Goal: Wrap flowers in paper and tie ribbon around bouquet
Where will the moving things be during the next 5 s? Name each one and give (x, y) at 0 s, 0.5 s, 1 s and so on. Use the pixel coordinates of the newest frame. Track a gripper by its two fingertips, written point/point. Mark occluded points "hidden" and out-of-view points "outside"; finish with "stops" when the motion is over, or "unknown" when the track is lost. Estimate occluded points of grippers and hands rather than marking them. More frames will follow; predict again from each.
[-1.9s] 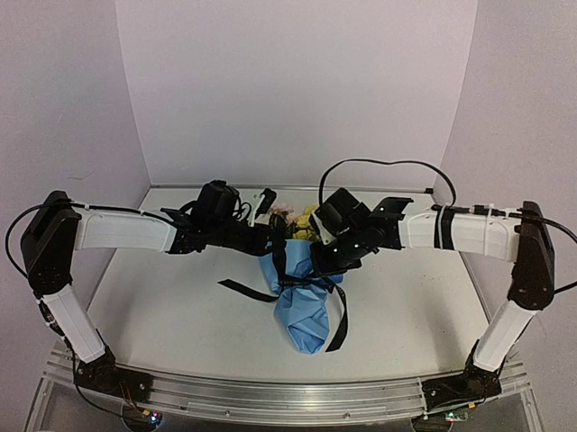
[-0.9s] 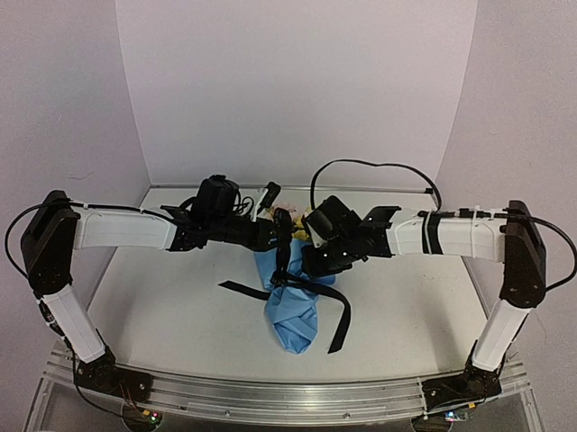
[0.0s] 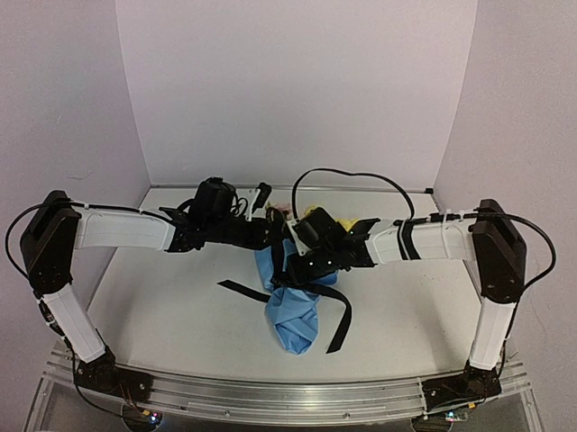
black ribbon: (289, 282) (291, 284) (294, 286) (298, 284) stops
left gripper: (282, 237)/(280, 242) (285, 244)/(283, 249) (289, 248)/(287, 253) (298, 246)/(295, 251) (304, 248)/(301, 253) (305, 248)/(302, 253) (307, 251)/(304, 257) (308, 258)/(305, 263) (307, 263)/(304, 268) (307, 264)/(305, 269) (311, 269)/(308, 274)
right gripper: (288, 279)/(294, 284) (294, 272)/(299, 278) (303, 265)/(306, 272) (318, 260)/(321, 269) (328, 261)/(330, 270) (321, 264)/(324, 276) (322, 265)/(326, 275) (325, 266)/(330, 275) (319, 268)/(327, 278) stops

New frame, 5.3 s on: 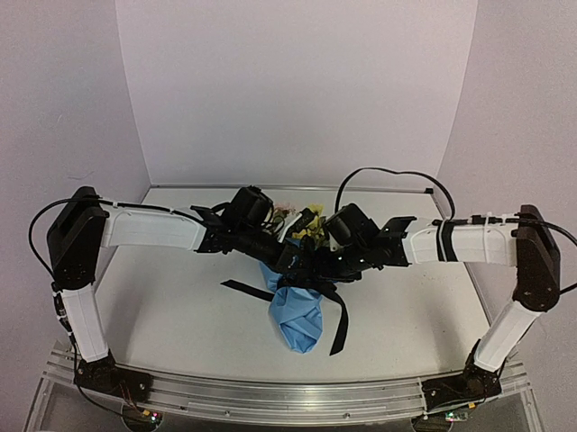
right gripper: (312, 266)/(321, 279) (316, 266)/(325, 276) (319, 266)/(328, 277) (315, 269)/(324, 280) (320, 268)/(328, 278) (320, 278)/(327, 289) (315, 277)/(322, 291) (311, 272)/(321, 290) (310, 273)/(322, 291) (309, 273)/(324, 291) (313, 270)/(330, 288)

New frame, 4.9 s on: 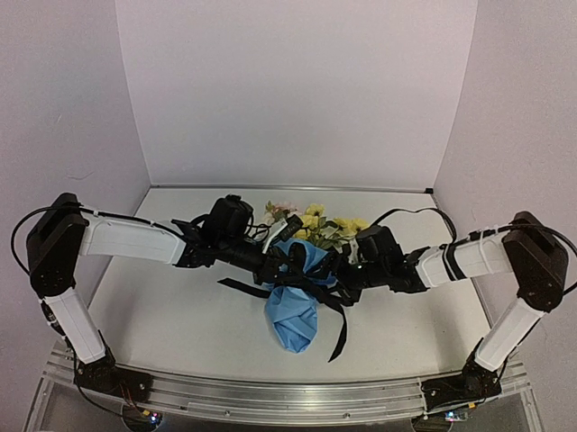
left gripper: (300, 276)/(298, 282) (311, 281)/(307, 286) (313, 284)/(309, 288) (313, 285)/(308, 289) (312, 286)/(307, 291) (319, 289)/(305, 297) (318, 276)/(297, 287) (299, 233)/(289, 240) (298, 260)/(290, 261) (301, 273)/(295, 272) (301, 272)/(296, 271)
right gripper: (308, 274)/(325, 292) (333, 254)/(348, 275) (339, 252)/(350, 273) (339, 256)/(344, 278) (339, 261)/(339, 282) (334, 269)/(336, 280) (330, 276)/(333, 280) (324, 290)/(328, 293) (327, 295)/(330, 299) (328, 290)/(332, 294) (324, 280)/(328, 283)

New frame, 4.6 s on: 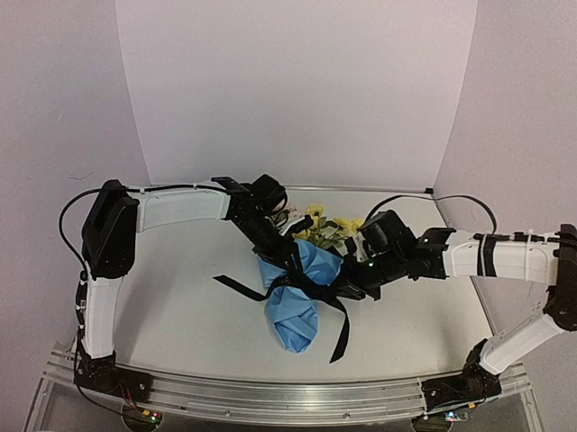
left gripper: (301, 275)/(296, 274) (301, 271)/(296, 271) (301, 266)/(296, 266) (300, 261)/(296, 262) (300, 265)/(296, 266) (303, 275)/(299, 276) (311, 272)/(306, 273) (313, 260)/(308, 261) (312, 276)/(306, 276) (315, 287)/(309, 287) (316, 294)/(311, 294)
right gripper: (328, 289)/(332, 293) (323, 278)/(327, 281) (320, 271)/(324, 274) (320, 274)/(323, 278) (318, 281)/(322, 285) (323, 277)/(327, 281) (327, 283)/(331, 286) (329, 284)/(333, 287) (333, 283)/(336, 286) (332, 283)/(336, 286) (331, 287)/(335, 291)

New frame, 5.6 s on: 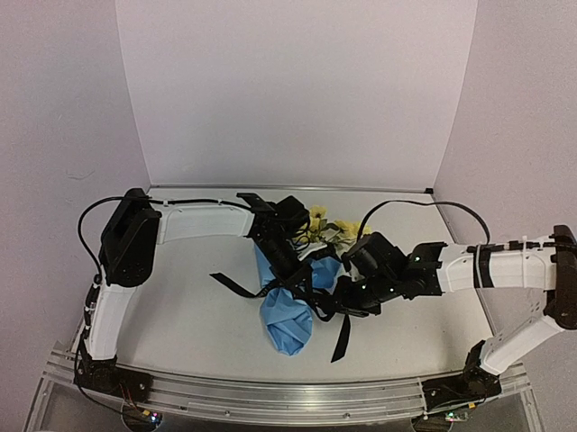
flower bouquet in blue paper: (300, 274) (300, 274) (300, 274) (299, 274) (298, 273) (295, 273) (294, 273) (292, 270) (293, 267) (301, 263) (303, 261)
black ribbon: (298, 297) (298, 298) (298, 298) (298, 298) (297, 296) (294, 294) (295, 292) (294, 288) (295, 285) (301, 283) (303, 285)
left gripper: (314, 301)/(308, 300) (313, 296)/(308, 295) (310, 295)/(306, 295) (309, 295)/(305, 295) (307, 290)/(302, 291) (303, 283)/(299, 284) (299, 270)/(295, 271) (292, 266)/(289, 268) (288, 263)/(284, 266) (291, 260)/(288, 263) (297, 256)/(294, 258)
right gripper: (325, 305)/(330, 310) (332, 287)/(342, 295) (316, 283)/(330, 293) (309, 282)/(325, 294) (307, 282)/(322, 293) (306, 282)/(317, 291) (304, 282)/(315, 290) (300, 274)/(310, 282) (302, 267)/(310, 274) (308, 264)/(317, 270) (311, 259)/(324, 267)

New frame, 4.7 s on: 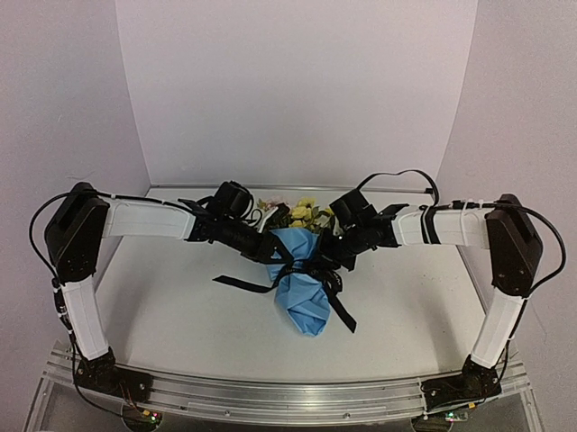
left gripper: (293, 259)/(289, 262) (299, 254)/(296, 257) (307, 256)/(302, 258) (315, 257)/(308, 259) (320, 260)/(311, 261) (321, 264)/(312, 265) (322, 267)/(312, 267) (320, 267)/(311, 267) (317, 267)/(310, 267) (315, 266)/(310, 265) (314, 264)/(309, 264)
right gripper: (309, 262)/(318, 268) (312, 258)/(326, 266) (324, 265)/(340, 273) (337, 271)/(354, 280) (345, 276)/(363, 285) (346, 278)/(364, 287) (347, 280)/(365, 289) (346, 280)/(363, 289) (344, 282)/(360, 290) (341, 283)/(356, 293) (339, 284)/(352, 295)

